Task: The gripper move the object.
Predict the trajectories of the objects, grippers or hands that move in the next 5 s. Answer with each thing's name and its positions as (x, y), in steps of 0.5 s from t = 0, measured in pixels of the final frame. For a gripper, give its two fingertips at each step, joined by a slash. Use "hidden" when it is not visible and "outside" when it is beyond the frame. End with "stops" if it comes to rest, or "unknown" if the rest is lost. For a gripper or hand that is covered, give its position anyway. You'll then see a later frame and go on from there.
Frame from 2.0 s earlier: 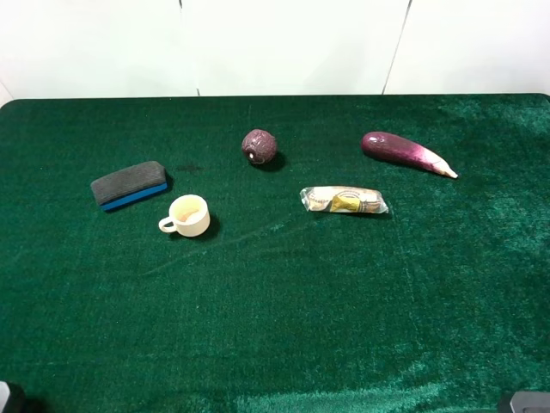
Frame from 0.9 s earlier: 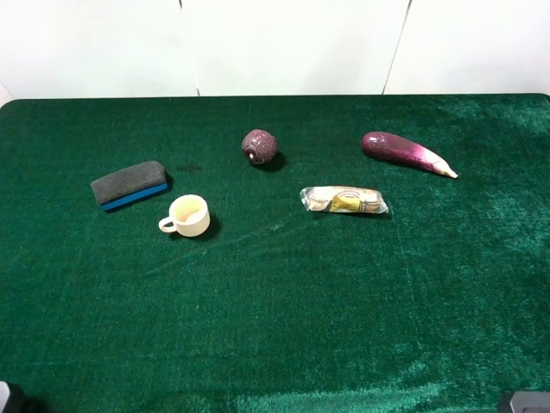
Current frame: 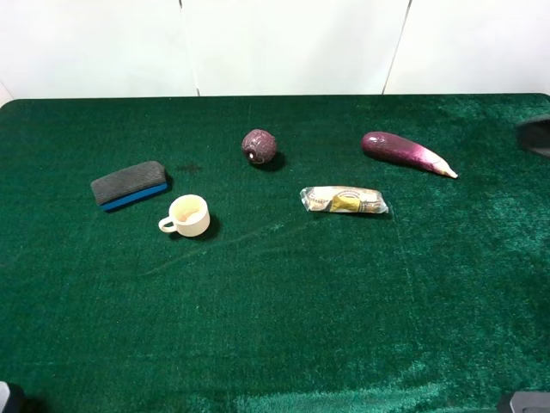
black robot gripper: (518, 133)/(548, 77) (420, 99)/(441, 52) (330, 73)/(341, 33) (280, 87)/(287, 49) (263, 111)/(269, 75) (253, 137)/(260, 101) (252, 157)/(260, 121) (249, 166)/(260, 131) (247, 170)/(260, 135) (250, 168)/(261, 137) (256, 164)/(264, 140)

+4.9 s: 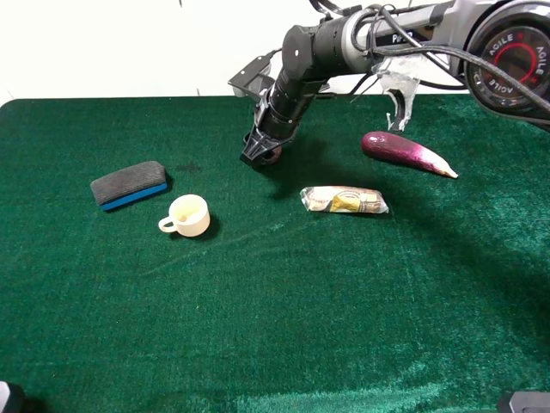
round purple textured fruit: (264, 148) (264, 148) (268, 112) (304, 137) (304, 199) (278, 258) (266, 279) (263, 286) stops
black robot gripper: (256, 164)/(264, 140) (256, 164)/(264, 140) (259, 128)/(267, 102) (290, 157)/(303, 126) (291, 225)/(305, 185) (269, 287)/(282, 242) (257, 303)/(270, 264) (255, 308)/(268, 271) (254, 307)/(267, 271) (249, 324)/(272, 257) (249, 326)/(273, 257)

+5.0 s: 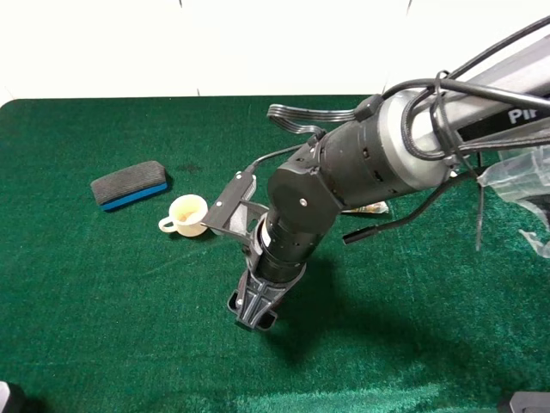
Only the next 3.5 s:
black robot gripper: (249, 326)/(273, 257) (252, 315)/(277, 239) (290, 281)/(321, 196) (373, 232)/(429, 142) (455, 299)/(501, 204) (500, 368)/(537, 267) outside outside

